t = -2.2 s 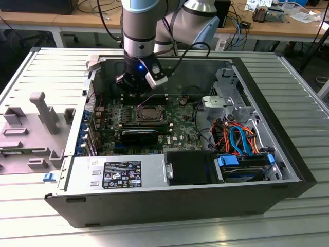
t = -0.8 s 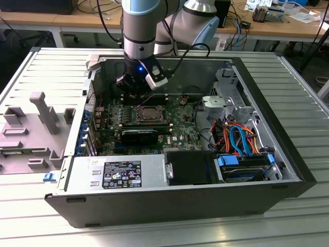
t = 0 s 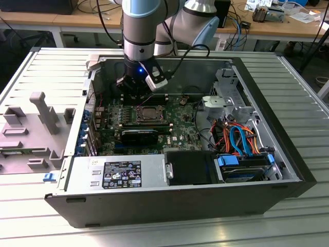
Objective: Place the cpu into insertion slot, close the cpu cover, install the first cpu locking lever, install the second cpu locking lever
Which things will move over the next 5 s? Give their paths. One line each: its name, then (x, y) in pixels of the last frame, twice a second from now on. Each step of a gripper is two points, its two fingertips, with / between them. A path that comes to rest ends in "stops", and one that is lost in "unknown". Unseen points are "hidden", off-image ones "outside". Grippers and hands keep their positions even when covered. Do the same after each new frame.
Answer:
gripper: (138, 104)/(138, 104) (138, 104)/(138, 104) (140, 104)/(140, 104) (143, 105)/(143, 105) (145, 105)/(145, 105) (147, 105)/(147, 105) (150, 105)/(150, 105) (150, 104)/(150, 104) (152, 104)/(152, 104) stops

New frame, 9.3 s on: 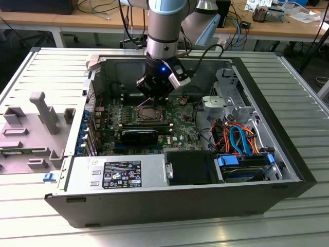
gripper: (155, 105)/(155, 105) (155, 103)/(155, 103) (155, 105)/(155, 105) (152, 105)/(152, 105) (148, 105)/(148, 105) (143, 105)/(143, 105) (141, 104)/(141, 104) stops

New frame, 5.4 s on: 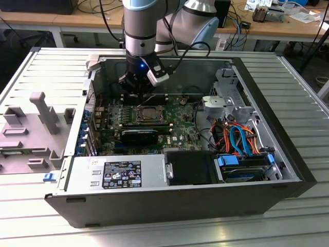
gripper: (140, 102)/(140, 102) (141, 103)/(141, 103) (142, 103)/(142, 103) (145, 103)/(144, 103) (148, 104)/(148, 104) (150, 104)/(149, 104) (148, 104)/(148, 104) (148, 104)/(148, 104) (149, 103)/(149, 103) stops

